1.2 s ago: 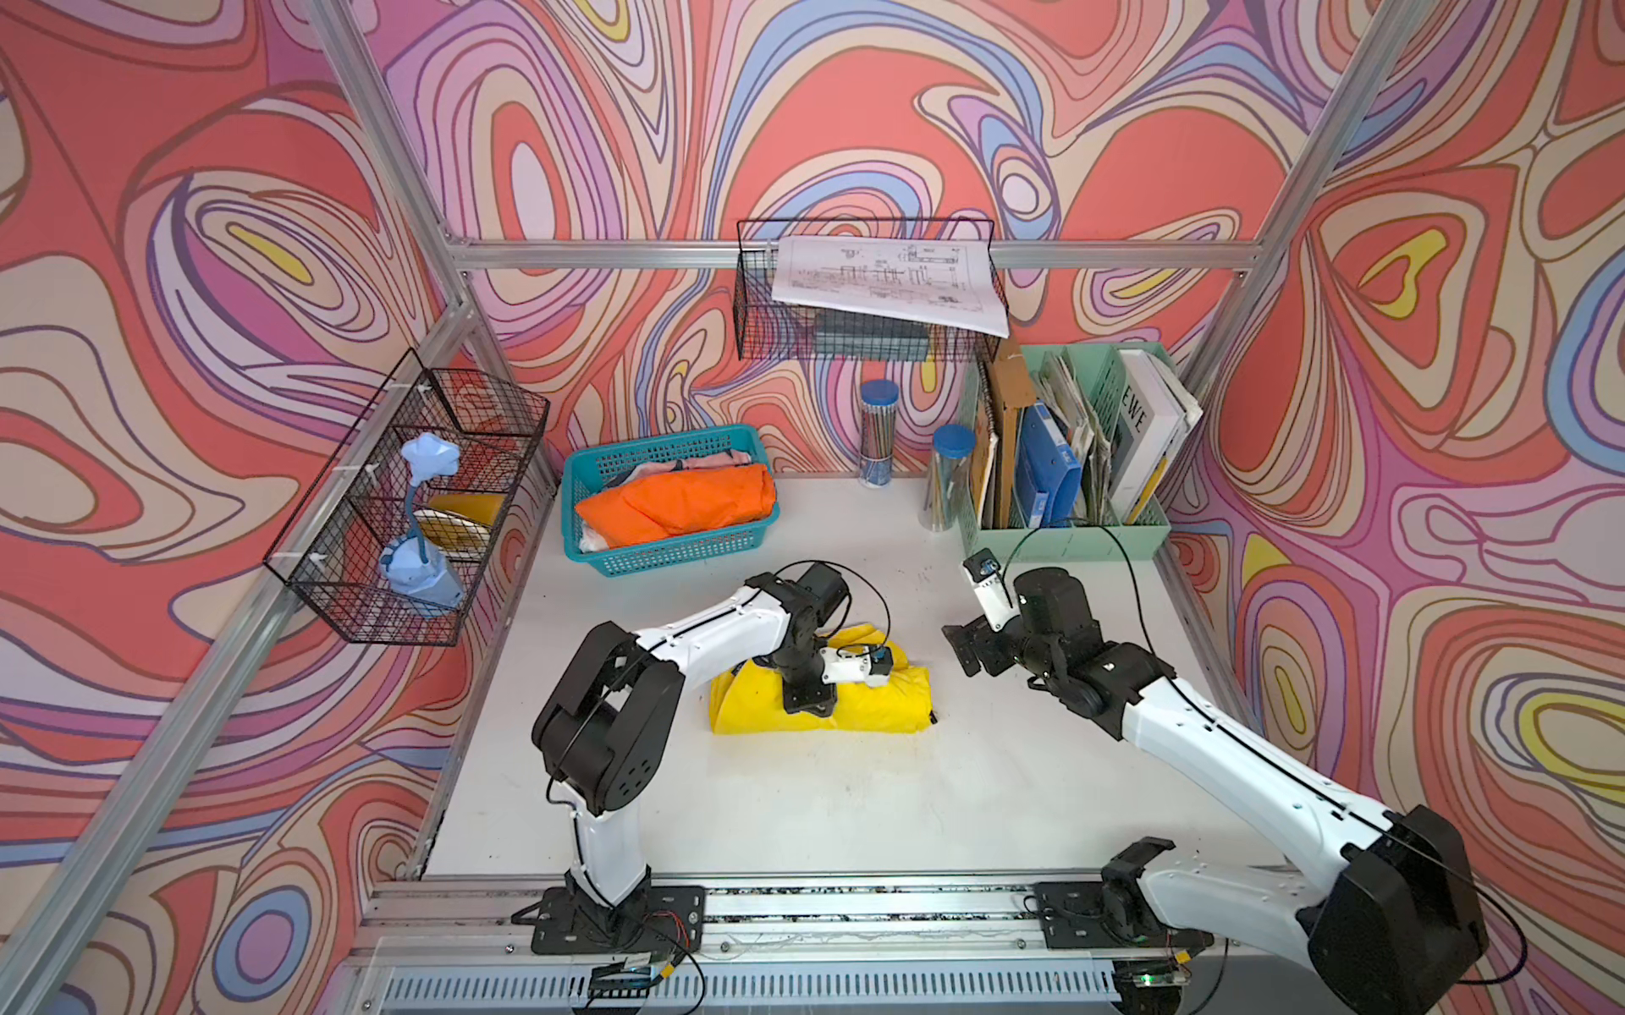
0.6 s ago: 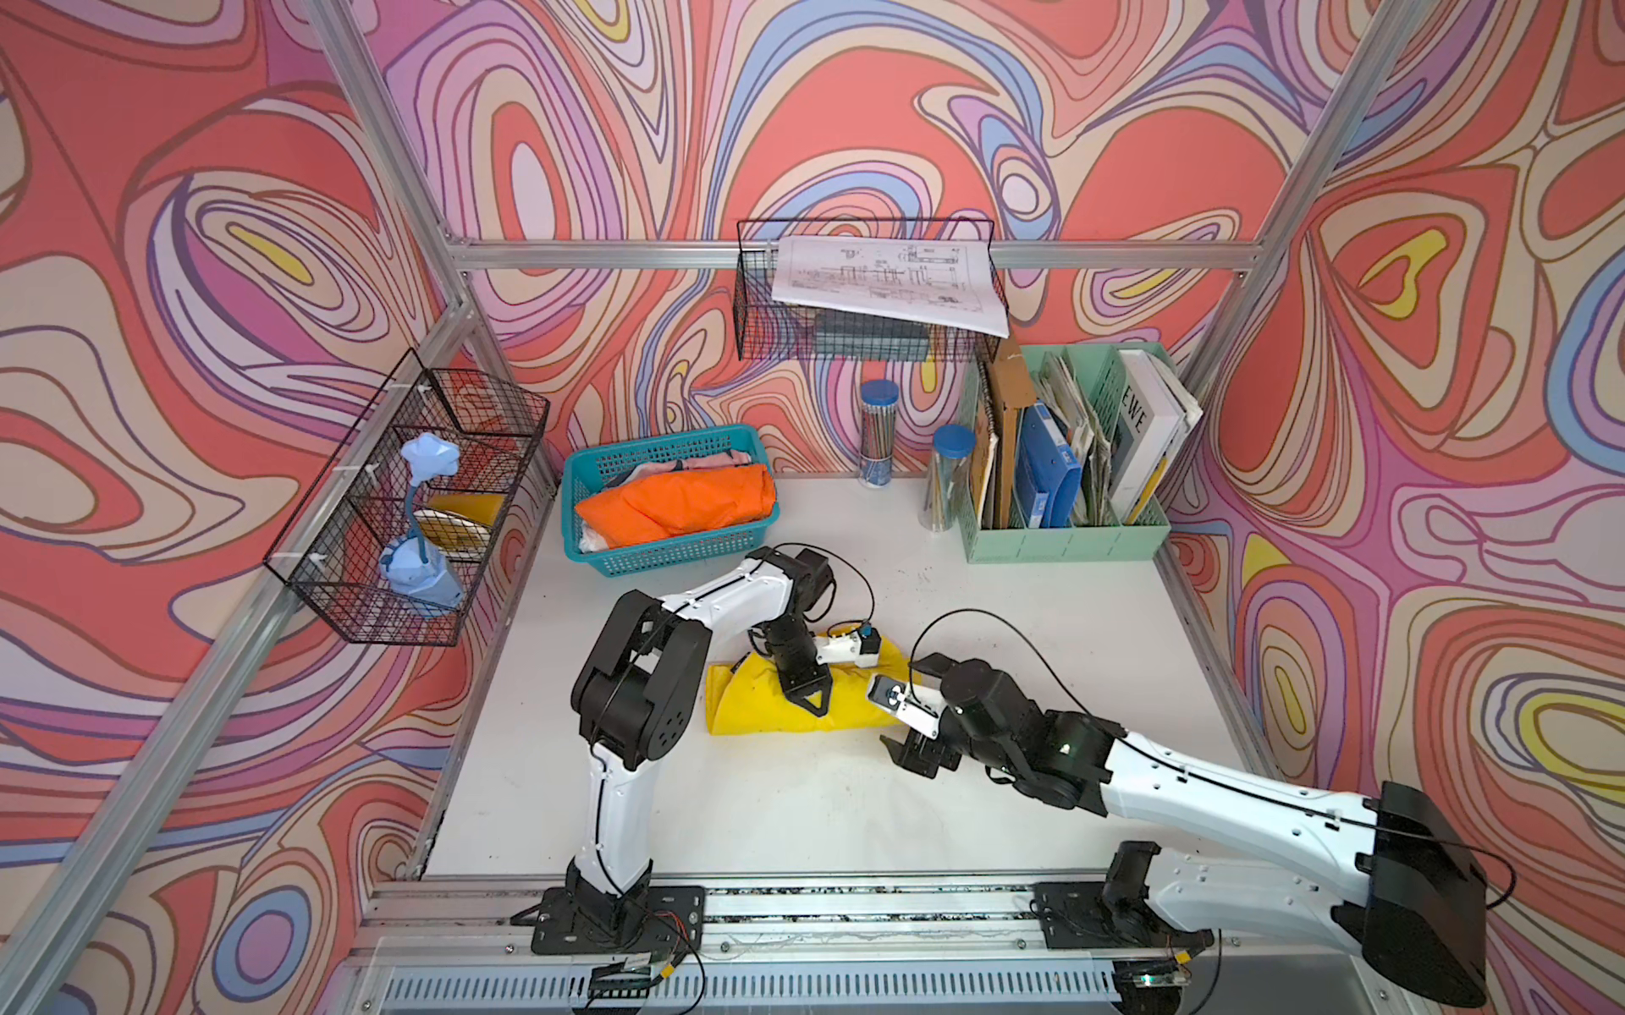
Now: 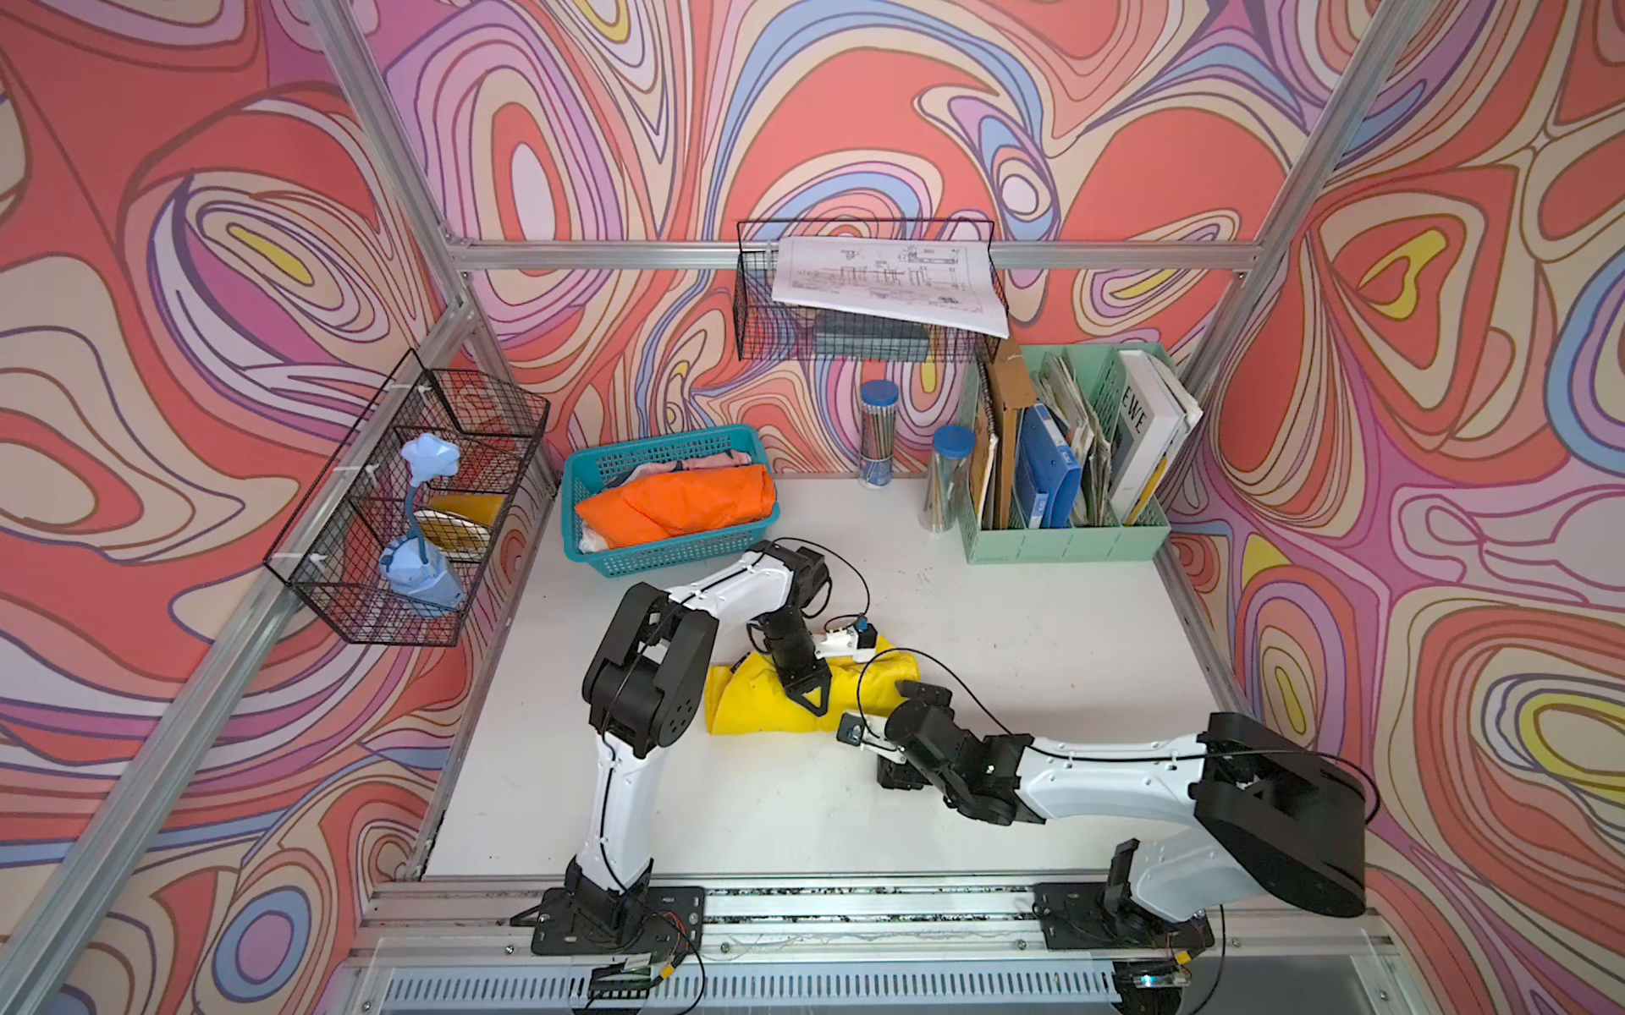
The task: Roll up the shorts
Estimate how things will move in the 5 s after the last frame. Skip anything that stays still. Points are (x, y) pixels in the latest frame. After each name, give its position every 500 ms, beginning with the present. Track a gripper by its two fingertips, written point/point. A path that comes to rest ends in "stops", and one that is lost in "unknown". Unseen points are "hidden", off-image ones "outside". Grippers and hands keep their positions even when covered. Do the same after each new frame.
yellow shorts: (810, 693) (801, 694) (801, 693) (802, 694) (803, 702) (810, 714) (818, 724) (815, 726) (806, 686) (763, 565) (700, 474)
robot's left gripper: (817, 707)/(820, 714) (814, 708)/(817, 715) (800, 677)/(817, 723) (760, 586)/(792, 647) (764, 614)/(789, 680) (811, 666)/(812, 736) (812, 678)/(806, 743) (811, 699)/(810, 712) (802, 693)/(803, 707) (745, 510)/(751, 523) (683, 484)/(690, 494)
robot's right gripper: (883, 749)/(900, 685) (873, 719)/(884, 682) (882, 706)/(884, 698) (884, 704)/(887, 696) (874, 713)/(876, 708) (877, 719)/(879, 716) (884, 728)/(886, 725) (884, 723)/(887, 719) (901, 689)/(930, 680) (938, 638)/(982, 621) (945, 654)/(989, 636)

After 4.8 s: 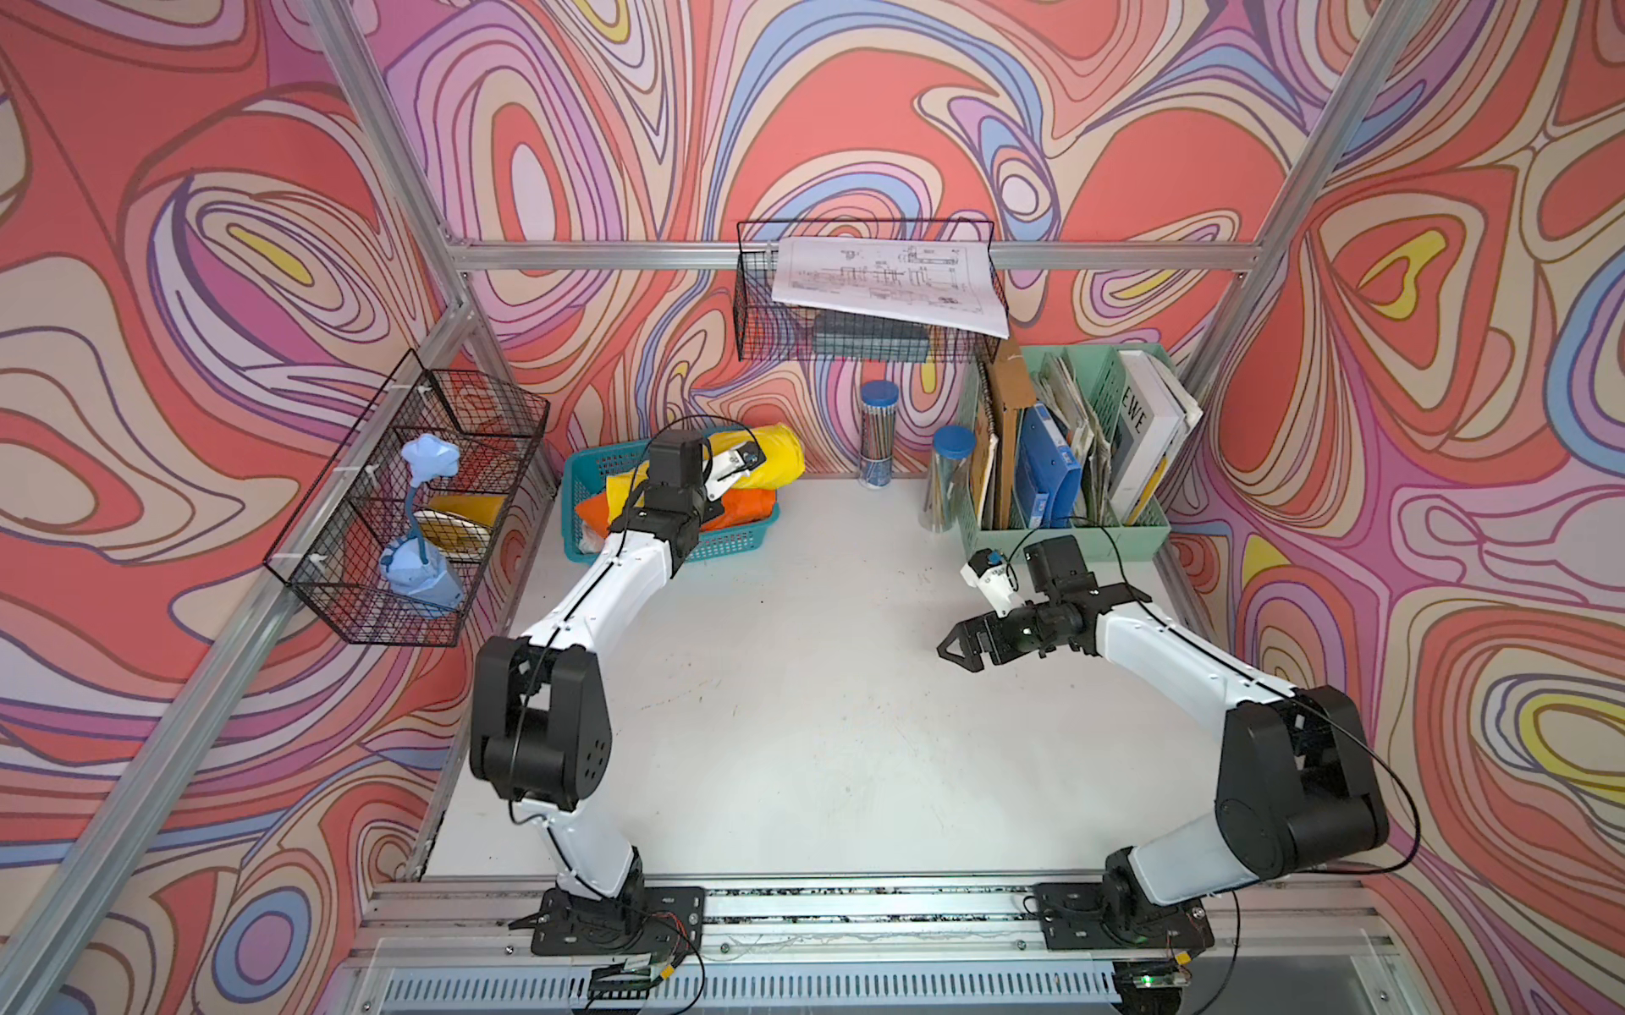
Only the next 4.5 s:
yellow shorts: (711, 472) (686, 475) (671, 466) (673, 478) (675, 485) stops
robot's left gripper: (692, 463)/(699, 474) (666, 476)/(673, 486) (653, 451)/(659, 462) (650, 456)/(679, 500) (663, 459)/(696, 513) (617, 503)/(689, 534) (592, 646)/(659, 638) (621, 635)/(681, 633) (625, 608)/(685, 607) (629, 611)/(688, 611)
robot's right gripper: (942, 650)/(986, 633) (947, 656)/(992, 638) (948, 658)/(993, 642) (948, 664)/(993, 647) (947, 657)/(992, 639) (968, 604)/(1020, 594) (1024, 579)/(1082, 584) (1033, 607)/(1090, 613) (1023, 582)/(1080, 582) (1027, 583)/(1084, 586)

